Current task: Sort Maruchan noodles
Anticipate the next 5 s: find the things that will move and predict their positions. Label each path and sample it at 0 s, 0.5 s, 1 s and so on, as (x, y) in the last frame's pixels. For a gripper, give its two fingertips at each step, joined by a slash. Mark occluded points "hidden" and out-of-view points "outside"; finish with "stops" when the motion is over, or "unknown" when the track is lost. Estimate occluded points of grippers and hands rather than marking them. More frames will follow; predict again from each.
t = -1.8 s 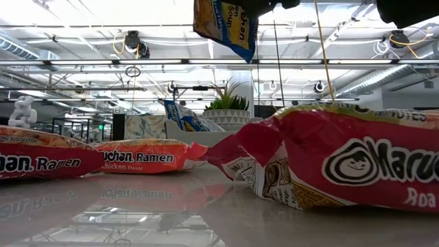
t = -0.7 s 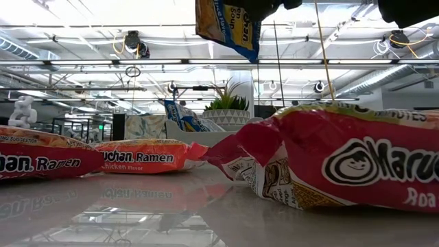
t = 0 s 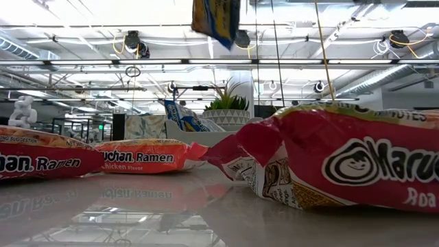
blue ramen packet: (216, 10) (210, 9) (228, 32) (237, 56) (244, 69) (243, 75) (239, 85) (239, 88) (239, 89) (242, 115) (239, 117)
robot's right gripper: (211, 1)/(222, 2) (204, 3)/(215, 3) (223, 31)/(234, 28) (234, 59)/(244, 57) (242, 73)/(252, 72) (242, 73)/(251, 74) (238, 86)/(247, 86) (237, 88)/(247, 89) (237, 88)/(248, 89) (231, 91)/(247, 91) (220, 94)/(236, 96)

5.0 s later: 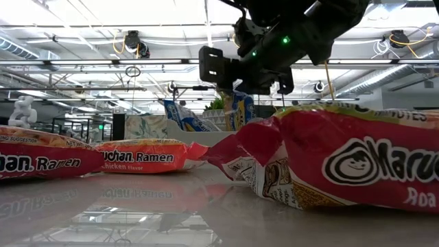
blue ramen packet: (239, 117) (239, 117) (239, 118) (240, 118) (240, 118) (241, 115) (242, 111) (244, 110) (241, 116) (236, 115) (230, 118)
robot's right gripper: (220, 94)/(236, 96) (214, 79)/(232, 81) (213, 87)/(237, 86) (222, 103)/(245, 99) (241, 122)/(251, 121) (235, 107)/(245, 108) (236, 87)/(245, 86) (242, 105)/(251, 104) (239, 107)/(253, 107) (248, 61)/(261, 62) (282, 46)/(282, 52)

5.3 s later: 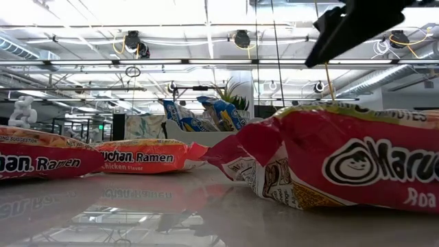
blue ramen packet: (226, 119) (226, 119) (228, 122) (231, 123) (225, 128) stops
robot's left gripper: outside (219, 101)/(226, 103) (236, 122)/(244, 126) (225, 102)/(231, 104) (204, 49)/(210, 46) outside (170, 3)/outside outside outside stops
robot's right gripper: (322, 67)/(310, 72) (352, 13)/(336, 29) (373, 27)/(357, 40) (372, 21)/(357, 35) (365, 28)/(352, 41) (362, 50)/(351, 65) (374, 60)/(363, 80) (401, 105)/(397, 123) (385, 138)/(388, 146) (391, 149)/(392, 157) (400, 153)/(400, 154)

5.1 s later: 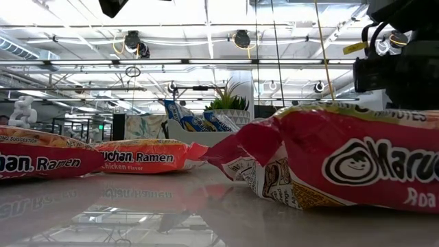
red and yellow ramen packet: hidden hidden (336, 94) (313, 75) (299, 59) (288, 62) hidden hidden hidden hidden hidden
robot's left gripper: outside outside outside (246, 34)/(253, 29) (238, 40)/(264, 24) (242, 57)/(270, 43) (251, 56)/(278, 39) (251, 63)/(277, 45) (252, 66)/(277, 50) stops
robot's right gripper: (400, 154)/(400, 154) (363, 105)/(363, 105) (328, 64)/(328, 64) (308, 42)/(308, 42) (299, 18)/(299, 18) (290, 4)/(290, 4) outside (290, 66)/(291, 67) (306, 130)/(308, 135) (307, 148)/(309, 152) (342, 137)/(341, 148)

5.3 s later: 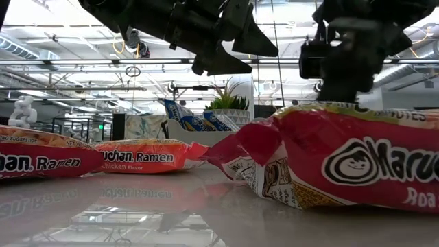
robot's left gripper: (252, 68)/(277, 52) (252, 67)/(277, 51) (253, 70)/(277, 54) (253, 71)/(277, 54) (253, 71)/(277, 54) (252, 71)/(277, 54) (252, 71)/(277, 54) (250, 77)/(274, 63) (251, 76)/(275, 60) stops
robot's right gripper: (312, 121)/(313, 130) (307, 151)/(310, 156) (337, 128)/(338, 141) (313, 149)/(317, 155) (299, 152)/(303, 159) (292, 150)/(293, 154) (292, 150)/(292, 150) (331, 137)/(331, 137) (314, 145)/(312, 152) (326, 155)/(309, 154) (333, 162)/(322, 159)

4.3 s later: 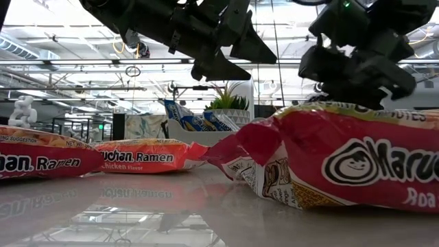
red and yellow ramen packet: hidden hidden hidden (257, 148) (260, 137) (273, 113) (284, 110) (287, 110) (288, 109) (291, 107) (293, 107)
robot's left gripper: (251, 75)/(275, 60) (251, 76)/(275, 60) (251, 74)/(275, 58) (252, 72)/(276, 55) (250, 81)/(274, 66) (250, 100)/(269, 83) (248, 102)/(269, 84) (252, 101)/(272, 84) (258, 117)/(276, 99) (263, 126)/(278, 112) (264, 124)/(271, 119)
robot's right gripper: (321, 149)/(308, 151) (324, 152)/(309, 149) (324, 156)/(314, 153) (313, 182)/(302, 176) (299, 157)/(298, 157) (293, 107)/(293, 107) (299, 96)/(299, 96) (299, 96)/(299, 96) (298, 94)/(298, 94) stops

